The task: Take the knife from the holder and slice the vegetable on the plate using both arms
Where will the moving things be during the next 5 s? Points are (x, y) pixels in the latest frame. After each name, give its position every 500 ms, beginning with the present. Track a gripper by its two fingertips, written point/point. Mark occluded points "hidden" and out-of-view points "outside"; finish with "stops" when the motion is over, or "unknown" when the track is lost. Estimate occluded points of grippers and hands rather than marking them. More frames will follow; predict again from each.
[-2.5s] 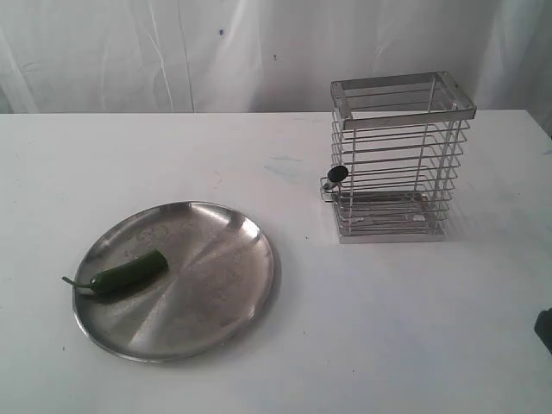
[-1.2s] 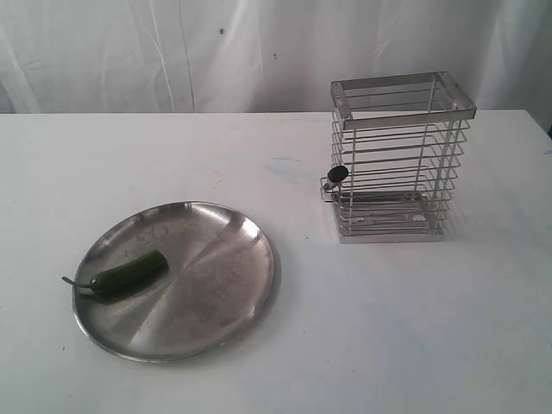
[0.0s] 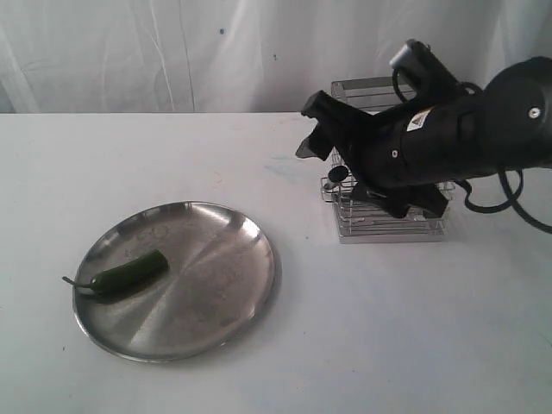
black-handled knife: (336, 179) hidden (336, 179) (336, 179) (327, 182) (330, 166) (345, 129) (306, 120) (217, 118) (216, 126) (214, 123)
wire knife holder: (395, 159) (395, 159) (395, 159) (395, 159) (352, 153) (330, 150) stops
robot's right gripper: (302, 155)/(350, 195) (300, 173)/(343, 202) (321, 167)/(351, 191) (323, 165)/(346, 182) (324, 178)/(339, 184) (330, 149)/(347, 149) (344, 95)/(362, 93) (330, 88)/(350, 84) (222, 77)/(244, 72) (222, 84)/(244, 78) (220, 79)/(243, 74)

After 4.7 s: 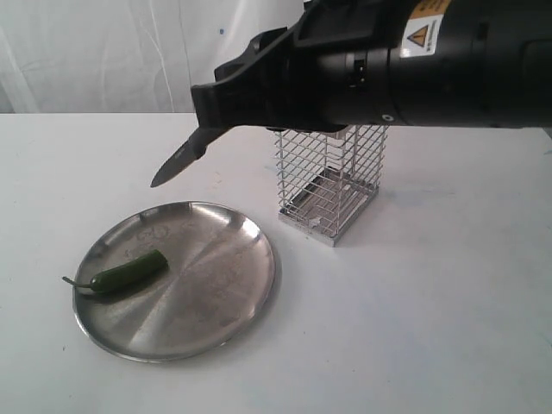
black-handled knife: (216, 129) (212, 119) (210, 111) (208, 96) (202, 74) (203, 95) (186, 128) (181, 141) (182, 148) (182, 155) (191, 176)
robot's left gripper: outside outside (12, 327)/(12, 328) (114, 183)/(122, 182) (160, 180)/(172, 181) (168, 170)/(179, 171) (166, 158)/(178, 158) (165, 158)/(177, 159) (162, 156)/(174, 157) (161, 156)/(174, 157) (158, 161)/(171, 162)
robot's right gripper: (222, 84)/(244, 79) (219, 74)/(242, 69) (217, 63)/(240, 58) (214, 42)/(237, 37) (210, 18)/(233, 14) (209, 38)/(232, 35) (203, 117)/(225, 111) (216, 187)/(236, 178) (220, 174)/(240, 167) (210, 183)/(229, 176) (206, 181)/(224, 174)

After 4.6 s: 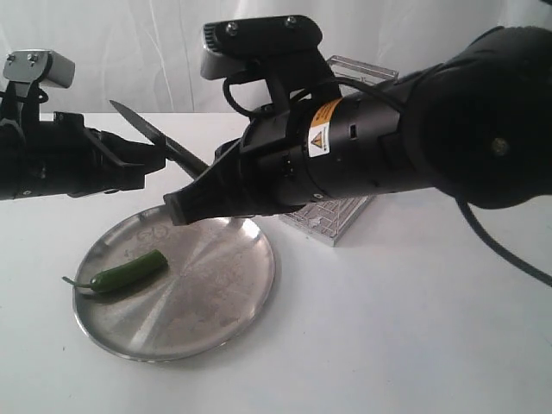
black-handled knife: (182, 156) (193, 180) (216, 205) (249, 225) (263, 245) (256, 275) (242, 294) stops
robot's left gripper: (160, 156)/(172, 157) (158, 161)/(171, 163) (158, 177)/(170, 180) (157, 182)/(170, 185) (157, 182)/(170, 185) (157, 182)/(170, 185) (157, 182)/(170, 185) (163, 187)/(175, 189) (161, 201)/(173, 203) stops
robot's right gripper: (209, 187)/(227, 180) (207, 177)/(226, 171) (229, 183)/(245, 177) (229, 185)/(245, 179) (271, 249)/(285, 242) (261, 250)/(273, 244) (251, 274)/(251, 274) (276, 293)/(310, 271) (275, 287)/(292, 274) (278, 315)/(291, 301) (266, 320)/(278, 310)

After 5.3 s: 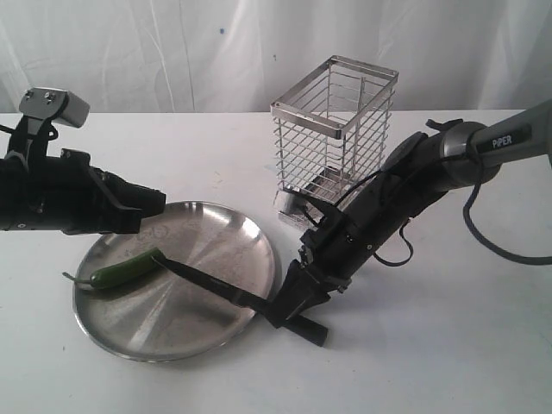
black-handled knife: (241, 298) (243, 298) (249, 297) (259, 297) (260, 297) (248, 303) (236, 317) (254, 293) (216, 291) (178, 277) (174, 282)
round steel plate: (174, 280) (174, 280) (174, 280) (174, 280) (174, 280) (172, 279) (168, 275) (158, 292) stops
green cucumber: (125, 271) (125, 271) (125, 271) (125, 271) (125, 271) (123, 268) (120, 263) (106, 292) stops
robot's left gripper: (160, 201)/(172, 203) (160, 201)/(172, 203) (160, 201)/(172, 203) (160, 200)/(172, 203) (160, 200)/(172, 203) (160, 200)/(172, 203) (159, 200)/(171, 202) (159, 198)/(171, 200) (142, 205)/(155, 209) (96, 234)/(110, 240) (84, 225)/(98, 232)
robot's right gripper: (268, 323)/(279, 313) (273, 333)/(285, 327) (276, 342)/(289, 337) (270, 347)/(283, 342) (257, 336)/(271, 333) (238, 344)/(254, 340) (246, 341)/(254, 340) (263, 309)/(273, 306) (214, 308)/(225, 307) (187, 301)/(198, 301) (178, 304)/(191, 303)

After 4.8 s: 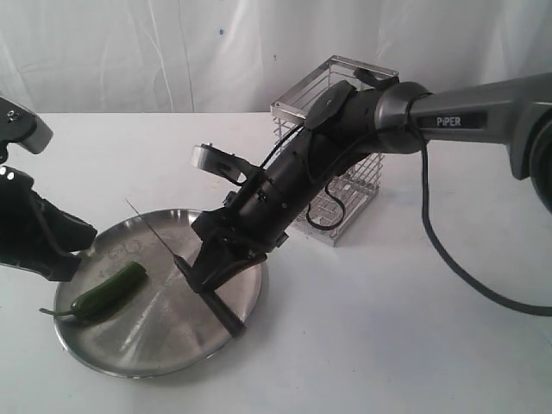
black-handled knife: (185, 267) (154, 310) (152, 309) (154, 309) (165, 311) (185, 306) (182, 252) (194, 263) (196, 263) (179, 244) (176, 244)
robot's left gripper: (85, 230)/(99, 237) (88, 233)/(102, 240) (95, 233)/(110, 238) (96, 232)/(110, 237) (97, 233)/(112, 238) (98, 233)/(113, 238) (100, 238)/(114, 242) (98, 238)/(116, 243) (127, 241)/(162, 224) (141, 269)/(175, 243) (162, 255)/(194, 227)
robot's right gripper: (190, 288)/(201, 288) (158, 328)/(171, 326) (160, 336)/(172, 334) (152, 323)/(164, 321) (167, 330)/(179, 327) (200, 339)/(213, 334) (159, 257)/(169, 259) (203, 273)/(212, 276) (206, 277)/(215, 277) (195, 262)/(206, 257) (187, 273)/(197, 266)

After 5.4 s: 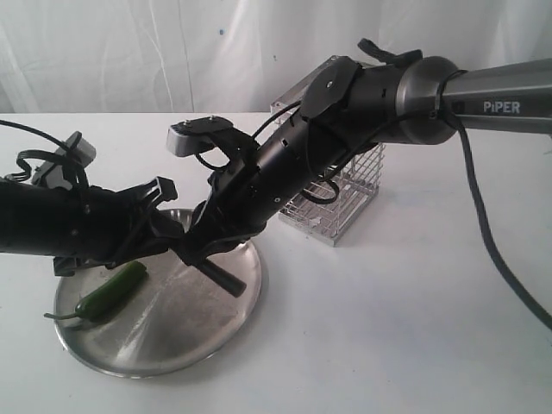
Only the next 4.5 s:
black-handled knife: (172, 243) (178, 278) (161, 286) (163, 290) (165, 292) (165, 292) (165, 292) (165, 292) (171, 291) (187, 287)
green cucumber: (109, 292) (109, 292) (109, 292) hidden hidden hidden (109, 292) (109, 292) (109, 292) (104, 303)
robot's left gripper: (170, 249)/(190, 232) (170, 236)/(176, 231) (169, 236)/(171, 234) (159, 242)/(170, 238) (136, 319)/(178, 311) (138, 291)/(177, 284) (124, 258)/(164, 253) (103, 274)/(143, 269) stops
robot's right gripper: (182, 257)/(192, 249) (186, 246)/(186, 246) (200, 271)/(211, 263) (174, 314)/(198, 304) (184, 302)/(205, 296) (179, 311)/(201, 305) (165, 344)/(195, 327) (154, 329)/(188, 306) (167, 328)/(198, 303) (185, 321)/(200, 308)

